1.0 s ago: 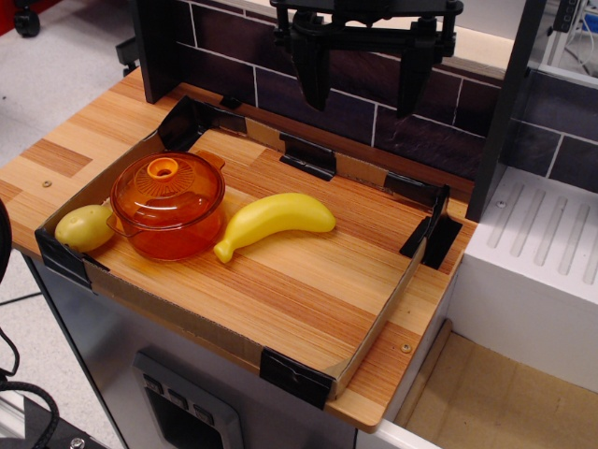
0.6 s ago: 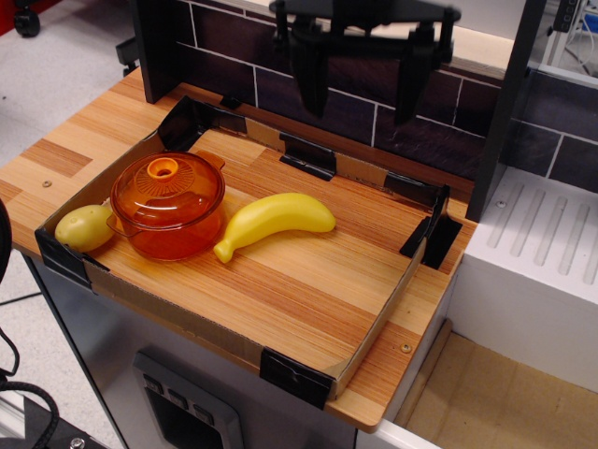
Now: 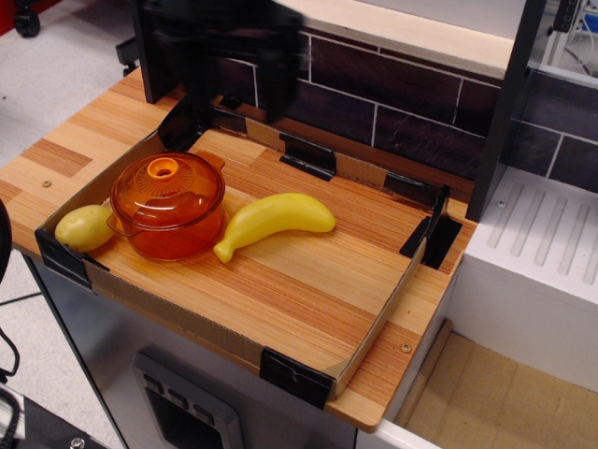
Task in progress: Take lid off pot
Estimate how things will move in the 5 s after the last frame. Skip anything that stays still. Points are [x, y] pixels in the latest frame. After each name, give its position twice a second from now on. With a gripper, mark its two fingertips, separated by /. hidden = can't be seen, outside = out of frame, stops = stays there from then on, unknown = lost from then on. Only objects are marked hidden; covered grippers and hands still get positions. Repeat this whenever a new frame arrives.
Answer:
orange transparent lid: [167, 189] [167, 189] [167, 189] [168, 189] [172, 191] [170, 183] [162, 147] [212, 166] [250, 211] [274, 254] [298, 297]
black robot gripper: [203, 111]/[274, 122] [150, 113]/[210, 128] [126, 133]/[180, 152] [127, 167]/[178, 186] [136, 181]/[177, 195] [141, 174]/[170, 184] [134, 140]/[162, 148] [183, 156]/[215, 163] [221, 197]/[255, 207] [248, 241]/[282, 252] [276, 284]/[308, 297]

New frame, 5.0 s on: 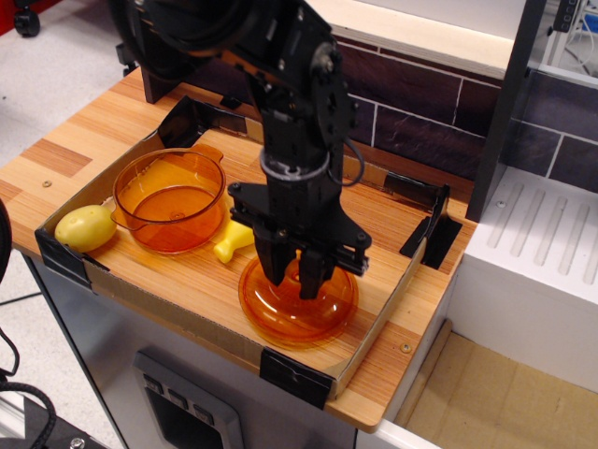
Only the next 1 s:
black robot gripper: [276, 284]/[308, 297] [259, 270]/[318, 294] [263, 200]/[334, 220]

